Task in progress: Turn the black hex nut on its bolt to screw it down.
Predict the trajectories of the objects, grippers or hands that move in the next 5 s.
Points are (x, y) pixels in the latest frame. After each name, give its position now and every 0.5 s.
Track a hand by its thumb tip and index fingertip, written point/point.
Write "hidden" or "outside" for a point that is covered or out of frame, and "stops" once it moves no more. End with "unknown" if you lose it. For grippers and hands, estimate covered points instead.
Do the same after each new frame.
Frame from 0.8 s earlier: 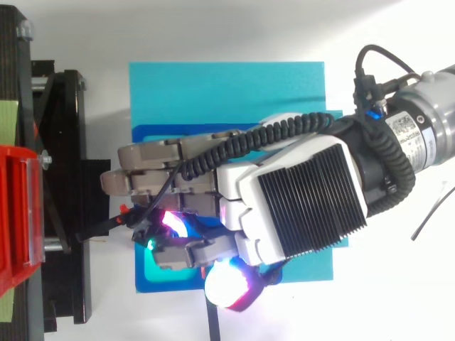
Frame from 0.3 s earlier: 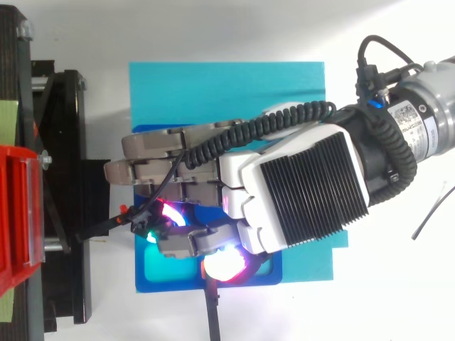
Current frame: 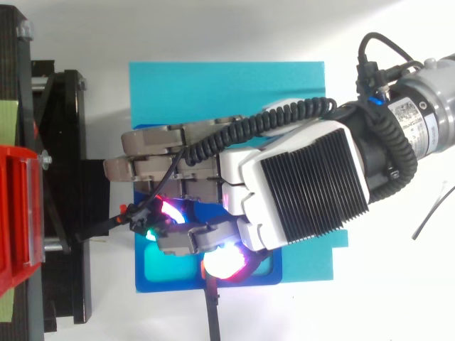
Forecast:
five-fingered robot hand: (221, 256)/(172, 216) (221, 255)/(171, 214) (221, 255)/(170, 213) (225, 267)/(166, 217) (242, 285)/(172, 230) (327, 298)/(244, 241) (415, 304)/(325, 244) (450, 278)/(343, 196) (452, 266)/(313, 165) (454, 273)/(307, 165) (454, 277)/(307, 168)

